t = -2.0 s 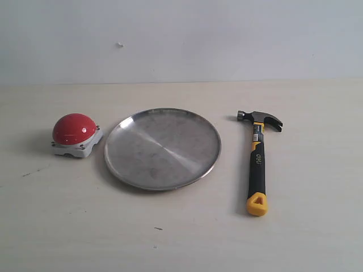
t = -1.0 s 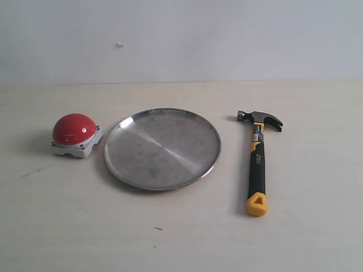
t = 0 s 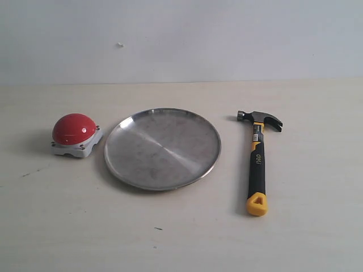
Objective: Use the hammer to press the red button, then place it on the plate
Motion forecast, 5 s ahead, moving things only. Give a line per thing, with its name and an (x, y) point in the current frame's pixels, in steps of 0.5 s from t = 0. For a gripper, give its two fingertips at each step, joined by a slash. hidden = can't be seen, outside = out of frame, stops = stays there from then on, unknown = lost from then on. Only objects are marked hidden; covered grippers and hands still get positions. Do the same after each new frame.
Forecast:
black and yellow claw hammer: (258, 160) (258, 160) (258, 160) (258, 160) (258, 160) (258, 160) (258, 160) (261, 154) (263, 133) (265, 117) (268, 99)
robot's right gripper: outside outside (263, 113)/(270, 114) (243, 129)/(277, 133) (238, 140)/(269, 143) (248, 140)/(278, 145) (246, 138)/(274, 143) (254, 141)/(268, 143) (250, 116)/(264, 118) (254, 91)/(268, 93) (261, 70)/(276, 73)

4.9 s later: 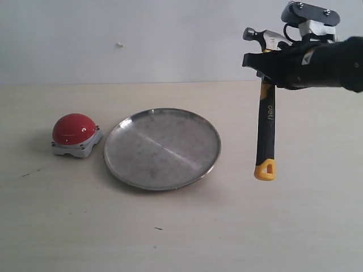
black and yellow claw hammer: (267, 102) (270, 88) (265, 90) (266, 81) (264, 82) (262, 86) (258, 90) (252, 92) (245, 92) (240, 91) (215, 96)
robot's left gripper: outside outside outside outside outside (44, 97)/(44, 97) (191, 115)/(208, 123) (209, 114)/(232, 135) (212, 105)/(236, 124) (219, 107)/(244, 125) (210, 112)/(237, 127)
robot's right gripper: (258, 70)/(272, 73) (264, 57)/(279, 60) (260, 59)/(274, 62) (264, 52)/(277, 56) (260, 52)/(274, 56) (255, 58)/(268, 60) (252, 60)/(265, 63) (250, 60)/(263, 64) (239, 60)/(251, 65) (235, 59)/(246, 64) (207, 64)/(219, 68)

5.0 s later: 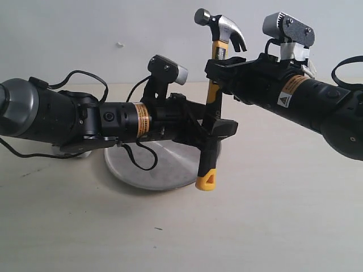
black and yellow claw hammer: (215, 96) (215, 95) (214, 93) (213, 90) (212, 88) (211, 87) (201, 79) (176, 70) (163, 67) (166, 68) (177, 70)
robot's left gripper: (210, 112)/(237, 127) (207, 118)/(234, 133) (207, 118)/(233, 133) (211, 121)/(229, 130) (213, 123)/(223, 127) (213, 124)/(223, 129) (209, 111)/(218, 114) (169, 87)/(173, 86) (170, 90)/(175, 89) (170, 91)/(175, 91) (186, 98)/(191, 98)
robot's right gripper: (207, 64)/(219, 68) (208, 61)/(220, 65) (208, 61)/(220, 65) (208, 60)/(220, 65) (208, 59)/(220, 64) (207, 59)/(220, 63) (201, 49)/(221, 54) (195, 53)/(215, 55) (215, 45)/(225, 46) (188, 73)/(197, 74) (180, 69)/(189, 68)

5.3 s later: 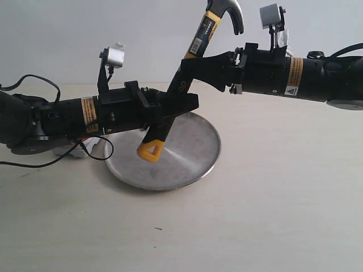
black and yellow claw hammer: (188, 72) (188, 71) (188, 70) (188, 68) (190, 69) (208, 65) (230, 58) (233, 61) stops
robot's left gripper: (194, 99)/(200, 99) (196, 99)/(201, 99) (196, 97)/(201, 97) (196, 96)/(201, 96) (196, 93)/(202, 93) (187, 92)/(203, 90) (184, 81)/(198, 80) (129, 66)/(129, 66) (31, 80)/(32, 80) outside outside
robot's right gripper: (180, 67)/(189, 66) (180, 64)/(189, 65) (163, 71)/(172, 70) (164, 69)/(171, 69) (164, 67)/(170, 67) (165, 66)/(169, 67) (210, 53)/(214, 55) (214, 56)/(217, 57) stops

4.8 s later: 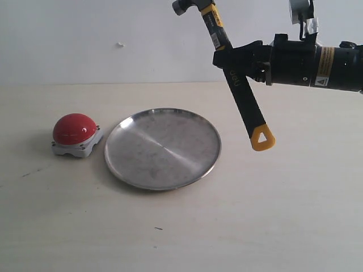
black and yellow claw hammer: (231, 64) (231, 62) (221, 54) (140, 86) (116, 110) (85, 110) (93, 112) (98, 110) (99, 102) (99, 93) (127, 67)
robot's right gripper: (212, 57)/(216, 59) (212, 54)/(216, 56) (194, 54)/(200, 52) (118, 93)/(128, 86) (96, 112)/(107, 108) (64, 112)/(76, 107) (74, 112)/(85, 107) (83, 130)/(94, 125) (74, 85)/(86, 81) (85, 111)/(96, 108) (65, 5)/(80, 4)

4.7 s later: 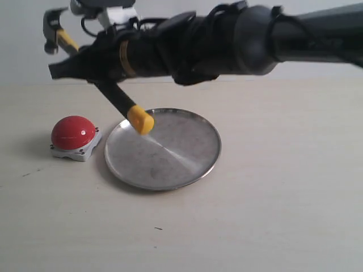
black and yellow claw hammer: (97, 72) (142, 64) (176, 64) (186, 86) (186, 115) (181, 122) (176, 129) (178, 129) (179, 133) (181, 138) (181, 142)
robot's right gripper: (73, 63)/(86, 60) (85, 7)/(98, 9) (152, 66)/(160, 69) (174, 74)/(182, 79) (171, 107)/(178, 112) (158, 101)/(165, 106) (163, 116)/(170, 120) (167, 116)/(174, 121) (169, 119)/(177, 124) (168, 126)/(176, 130) (169, 129)/(178, 133)

